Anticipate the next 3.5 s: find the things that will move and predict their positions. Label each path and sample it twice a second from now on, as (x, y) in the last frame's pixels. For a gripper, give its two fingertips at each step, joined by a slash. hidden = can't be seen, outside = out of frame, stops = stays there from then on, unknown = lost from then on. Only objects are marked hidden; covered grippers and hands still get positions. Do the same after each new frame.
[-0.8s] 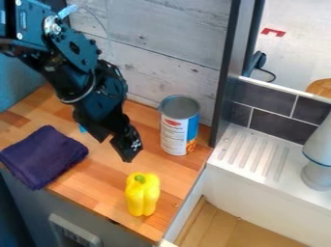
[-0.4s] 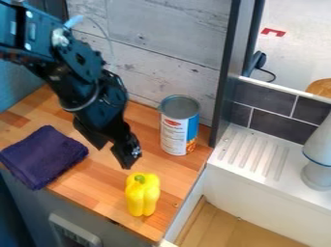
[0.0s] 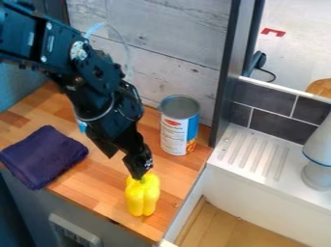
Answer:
yellow bell pepper: (142, 194) (142, 194) (142, 194) (141, 194) (143, 192) (142, 146) (136, 113) (120, 104)
black robot gripper: (110, 158)/(137, 179) (115, 163)/(142, 185) (119, 168)/(147, 191) (129, 179)/(140, 188) (133, 178)/(140, 185) (132, 134)/(138, 139) (127, 101)/(132, 105) (112, 92)/(117, 95)

